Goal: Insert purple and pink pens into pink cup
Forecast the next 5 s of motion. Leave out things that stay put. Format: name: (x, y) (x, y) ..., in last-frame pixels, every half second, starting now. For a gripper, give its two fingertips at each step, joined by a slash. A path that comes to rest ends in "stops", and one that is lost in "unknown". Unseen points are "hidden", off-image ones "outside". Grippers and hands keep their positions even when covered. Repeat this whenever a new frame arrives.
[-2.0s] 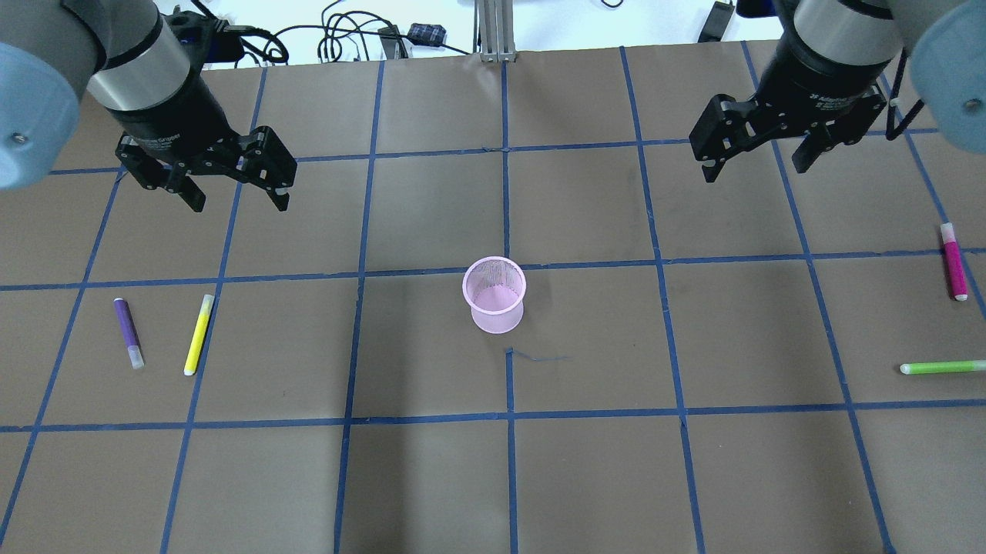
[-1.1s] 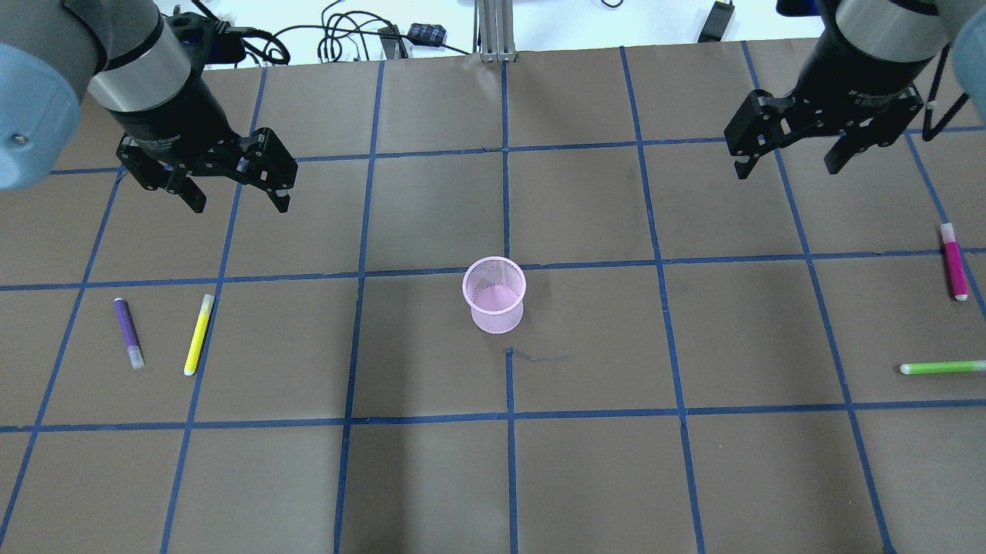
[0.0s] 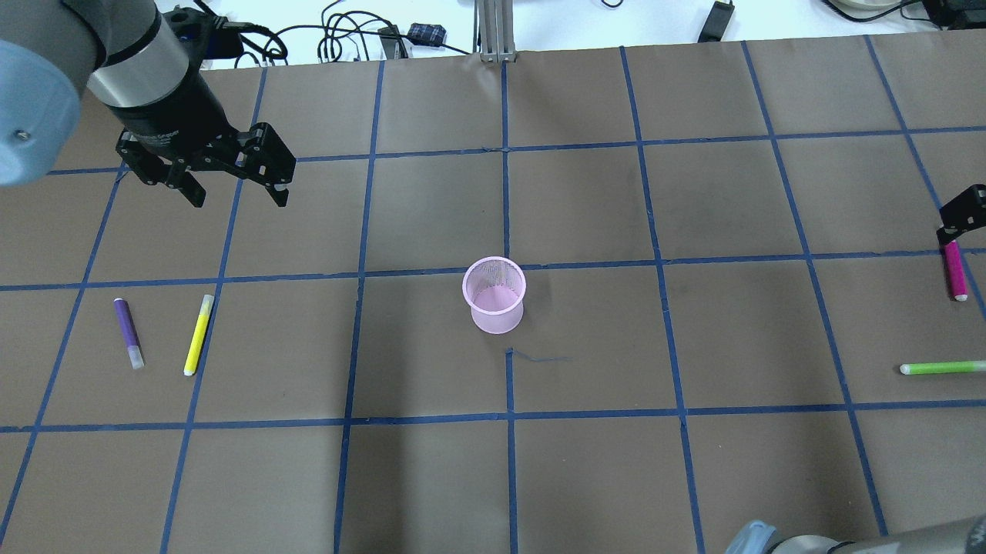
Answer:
pink pen: (954, 262) (954, 262) (954, 262) (956, 261) (958, 260) (902, 229) (841, 196) (743, 178) (605, 200) (516, 228) (474, 255)
purple pen: (128, 332) (128, 332) (128, 332) (128, 332) (128, 332) (128, 332) (128, 332) (128, 332) (127, 329) (116, 305) (93, 249)
robot's left gripper: (207, 202)/(283, 201) (199, 192)/(274, 189) (131, 205)/(204, 192) (40, 256)/(104, 228) (41, 287)/(98, 257) (77, 305)/(128, 275) (95, 316)/(142, 288) (108, 318)/(144, 297) (121, 313)/(134, 305) (103, 292)/(114, 287) (73, 215)/(86, 211)
robot's right gripper: (943, 237)/outside (939, 269)/outside (944, 290)/outside (946, 297)/(972, 299) (956, 298)/(972, 298) (968, 281)/(984, 281) (863, 240)/(879, 241) (728, 216)/(743, 220) (565, 234)/(579, 243) (473, 250)/(485, 264) (425, 267)/(434, 283)

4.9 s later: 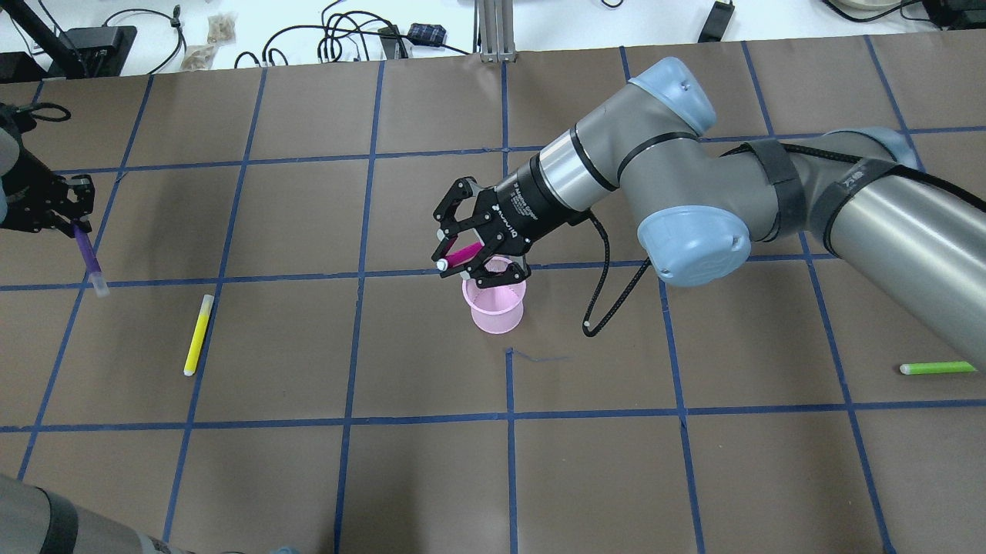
pink pen: (476, 248) (471, 274) (487, 278) (487, 292) (487, 295) (487, 295) (487, 295) hidden hidden hidden hidden
purple pen: (89, 259) (108, 221) (135, 208) (172, 191) (250, 190) (342, 195) (433, 200) hidden hidden hidden (485, 277)
robot's left gripper: (76, 231)/(88, 227) (92, 188)/(105, 185) (120, 173)/(133, 170) (162, 154)/(175, 151) (191, 143)/(204, 139) (309, 133)/(321, 128) (403, 156)/(415, 150) (456, 192)/(467, 186) (466, 223)/(477, 217) (466, 238)/(480, 231) (457, 239)/(501, 220)
robot's right gripper: (432, 262)/(442, 278) (424, 288)/(432, 304) (446, 287)/(454, 302) (453, 279)/(470, 314) (483, 234)/(513, 282) (594, 220)/(643, 253) (682, 205)/(749, 218) (709, 191)/(783, 194) (715, 142)/(796, 138) (724, 140)/(806, 128) (724, 147)/(806, 139)

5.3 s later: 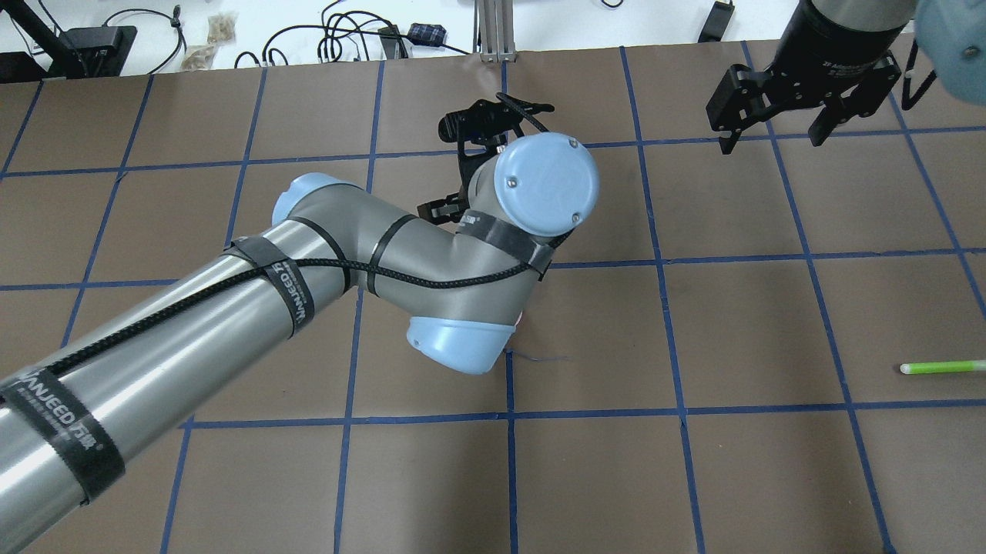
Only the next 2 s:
robot's left gripper: (441, 212)/(503, 196) (372, 180)/(440, 172) (273, 186)/(345, 180) (209, 202)/(285, 201) (192, 217)/(270, 216)
robot's right gripper: (726, 148)/(808, 141) (725, 148)/(807, 141) (725, 148)/(807, 141) (713, 144)/(795, 139) (700, 120)/(782, 114)

